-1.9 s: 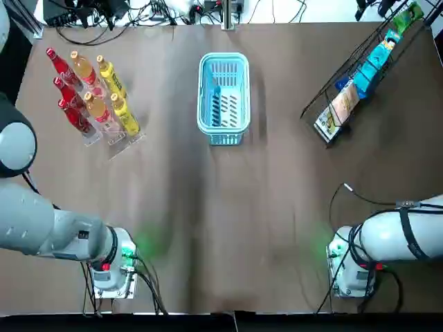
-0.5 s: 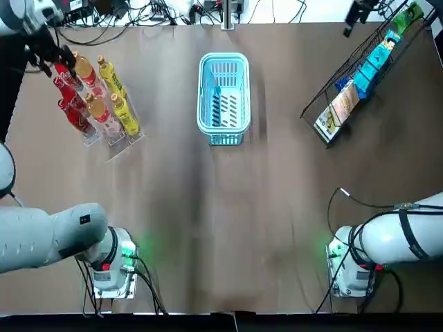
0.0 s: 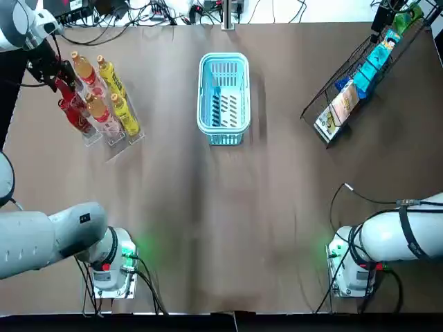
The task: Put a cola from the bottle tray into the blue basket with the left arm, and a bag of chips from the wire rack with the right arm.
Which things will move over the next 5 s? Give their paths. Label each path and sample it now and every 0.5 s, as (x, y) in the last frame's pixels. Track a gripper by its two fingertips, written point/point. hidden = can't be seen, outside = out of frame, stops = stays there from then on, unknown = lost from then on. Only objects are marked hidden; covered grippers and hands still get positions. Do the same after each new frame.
red cola bottle: (73, 98) (73, 98) (73, 98) (69, 94) (56, 75) (75, 65) (118, 62) (162, 60) (198, 61) (212, 78) (218, 101)
turquoise bag of chips: (383, 50) (383, 50) (382, 52) (383, 53) (384, 51) (385, 44) (385, 35) (382, 27) (365, 29) (340, 37) (312, 52)
left gripper: (55, 91)/(77, 85) (59, 92)/(73, 84) (60, 92)/(72, 84) (53, 85)/(64, 78) (37, 62)/(48, 56) (57, 49)/(67, 45) (101, 45)/(111, 41) (148, 43)/(158, 38) (186, 49)/(197, 44) (202, 67)/(213, 63) (211, 91)/(222, 87)
right gripper: (373, 41)/(389, 26) (379, 42)/(394, 30) (379, 52)/(393, 40) (381, 54)/(390, 46) (384, 50)/(389, 45) (385, 43)/(390, 39) (384, 34)/(389, 30) (380, 27)/(385, 23) (361, 29)/(366, 26) (335, 37)/(341, 34) (307, 50)/(313, 47)

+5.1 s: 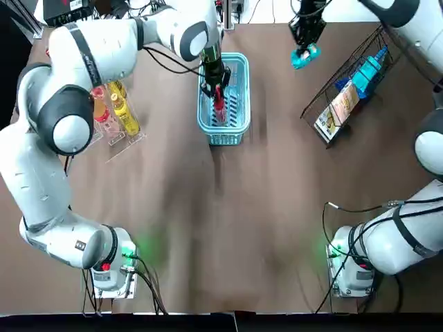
turquoise bag of chips: (305, 56) (277, 61) (264, 64) (261, 65) (247, 69) (234, 74) (229, 76) (225, 87) (224, 106) (226, 103) (226, 102)
left gripper: (213, 98)/(224, 93) (214, 106)/(224, 102) (215, 111)/(226, 102) (193, 69)/(212, 54) (146, 46)/(168, 36) (117, 42)/(142, 43) (107, 37)/(132, 41) (94, 30)/(120, 33) (89, 33)/(115, 33) (88, 31)/(114, 31) (87, 29)/(112, 31)
right gripper: (300, 55)/(305, 52) (272, 58)/(277, 56) (260, 62)/(265, 60) (257, 63)/(263, 61) (245, 68)/(250, 66) (231, 74)/(237, 72) (226, 75)/(232, 73) (221, 77)/(230, 76) (215, 71)/(235, 74) (233, 53)/(251, 59) (284, 25)/(302, 30)

